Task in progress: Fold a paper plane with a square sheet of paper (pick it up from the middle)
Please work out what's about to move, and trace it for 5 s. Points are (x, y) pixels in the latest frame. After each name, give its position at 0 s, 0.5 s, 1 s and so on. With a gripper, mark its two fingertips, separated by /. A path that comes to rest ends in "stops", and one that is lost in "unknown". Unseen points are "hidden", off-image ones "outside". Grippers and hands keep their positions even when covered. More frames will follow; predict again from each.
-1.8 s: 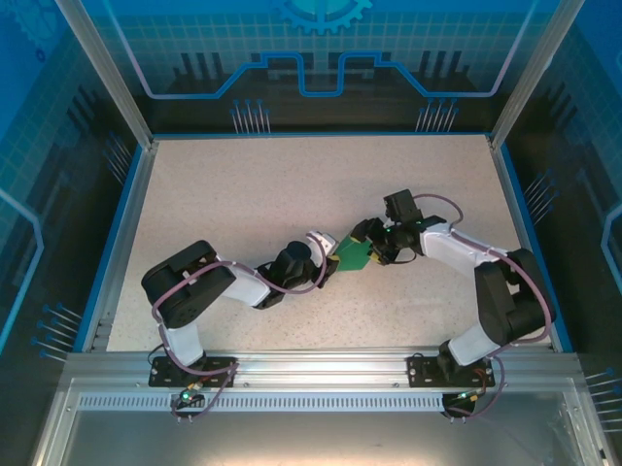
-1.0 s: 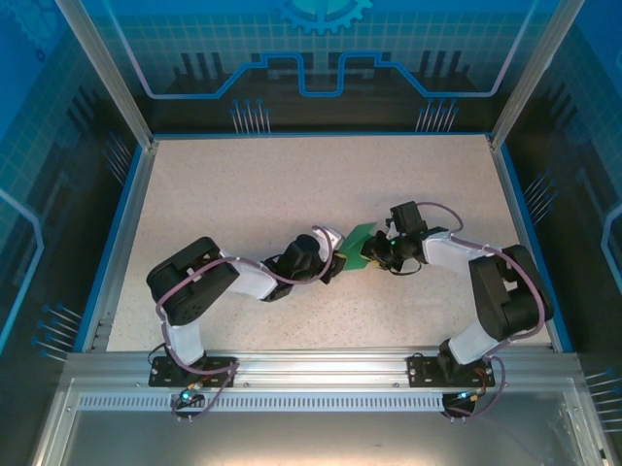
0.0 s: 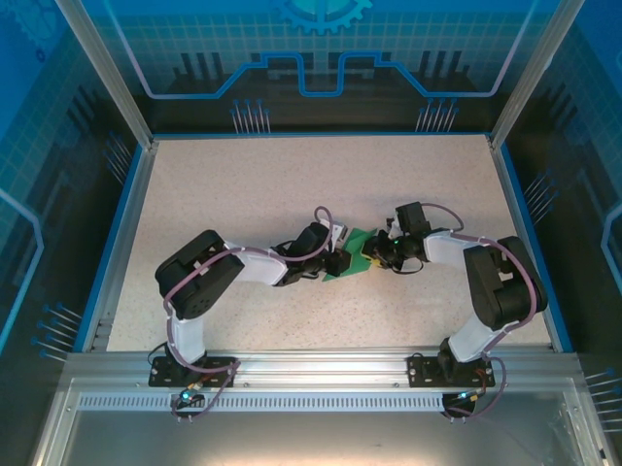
robot's left gripper: (344, 257)/(349, 259) (346, 257)/(351, 258) (345, 259)/(350, 259) (341, 258)/(352, 257) (331, 251)/(345, 251) (344, 257)/(352, 257) (341, 257)/(345, 257) (340, 257)/(344, 257) (342, 258)/(346, 257) (343, 257)/(349, 257) (336, 253)/(344, 252)
robot's right gripper: (362, 254)/(367, 258) (359, 247)/(367, 254) (354, 241)/(364, 249) (353, 244)/(363, 252) stops

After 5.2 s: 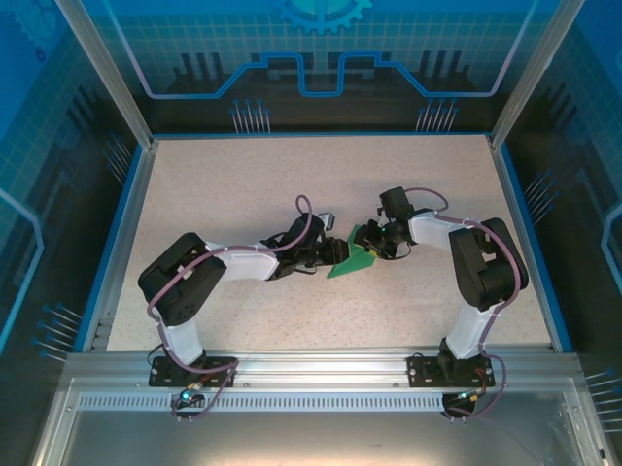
robot's left gripper: (340, 252)/(347, 251) (344, 260)/(351, 259) (340, 260)/(347, 260) (340, 261)/(343, 261) (339, 262)/(340, 262) (338, 262)/(341, 262) (342, 252)/(347, 251) (345, 255)/(349, 254) (345, 258)/(348, 258) stops

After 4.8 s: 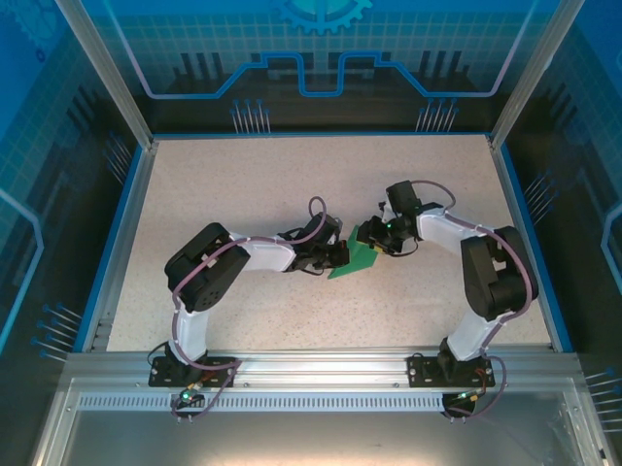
robot's right gripper: (359, 241)/(371, 247) (352, 242)/(357, 244) (357, 246)/(361, 248) (358, 246)/(362, 248) (359, 247)/(362, 248) (359, 247)/(362, 248) (359, 240)/(363, 242) (346, 249)/(348, 249) (346, 261)/(347, 261) (350, 255)/(351, 255) (358, 239)/(360, 240)

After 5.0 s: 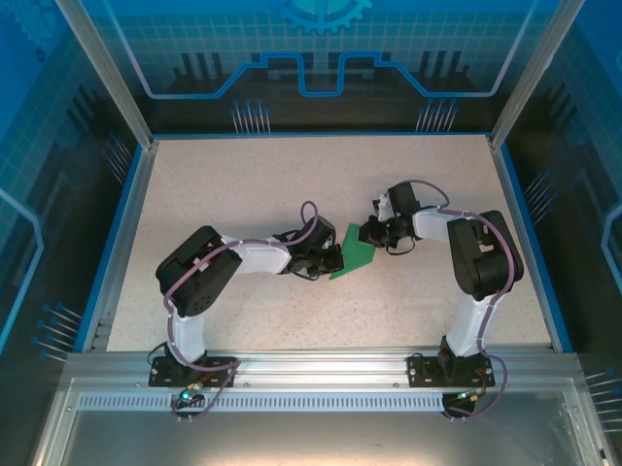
green folded paper: (355, 250) (354, 251) (350, 256) (345, 264) stops
robot's left gripper: (339, 267)/(340, 267) (339, 267)/(340, 267) (336, 269)/(337, 269) (336, 270)/(337, 269) (333, 272)/(333, 272) (332, 271)/(332, 271) (332, 271)/(333, 271) (331, 264)/(337, 262) (322, 273)/(332, 270) (329, 274)/(336, 272) (337, 270)/(338, 270)
robot's right gripper: (358, 239)/(360, 240) (350, 243)/(351, 244) (345, 254)/(346, 254) (341, 263)/(342, 263) (343, 260)/(344, 260) (354, 243)/(355, 244) (367, 227)/(369, 228) (348, 249)/(353, 250) stops

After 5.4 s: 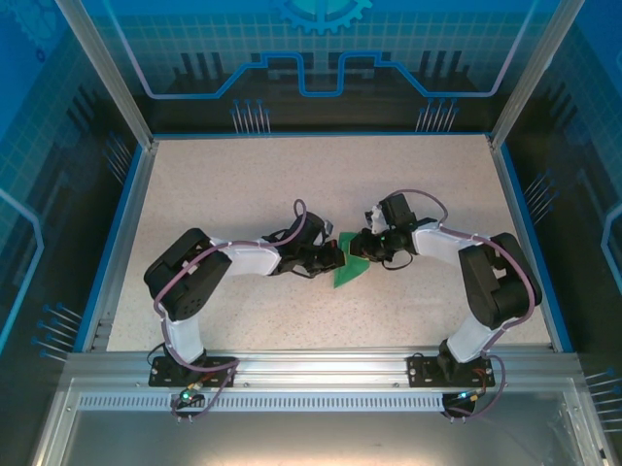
robot's left gripper: (343, 263)/(344, 263) (343, 265)/(344, 265) (343, 266)/(343, 265) (338, 269)/(343, 267) (334, 275)/(341, 274) (335, 269)/(346, 270) (332, 271)/(343, 273) (333, 271)/(342, 273) (334, 271)/(340, 272) (337, 270)/(339, 270) (340, 271)/(340, 271)

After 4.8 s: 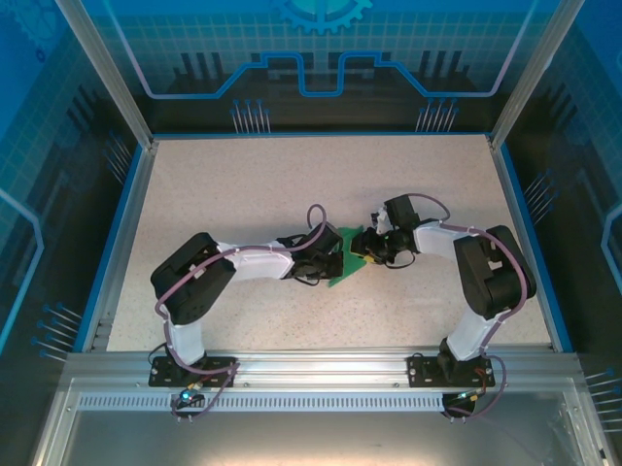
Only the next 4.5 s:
green folded paper: (349, 253) (350, 253) (350, 253) (350, 253) (349, 252) (351, 252) (350, 250) (349, 249) (338, 246) (320, 241)
robot's left gripper: (337, 270)/(338, 270) (340, 271)/(341, 271) (341, 269)/(342, 269) (334, 265)/(340, 262) (338, 252)/(343, 250) (319, 238)/(333, 232) (291, 240)/(313, 231) (279, 240)/(303, 230) (274, 243)/(297, 232) (270, 243)/(293, 231)
robot's right gripper: (351, 251)/(359, 256) (348, 252)/(356, 255) (346, 254)/(355, 257) (347, 255)/(356, 257) (348, 253)/(356, 255) (354, 246)/(365, 248) (345, 256)/(360, 255) (344, 263)/(349, 262) (339, 254)/(340, 253) (328, 254)/(329, 253)

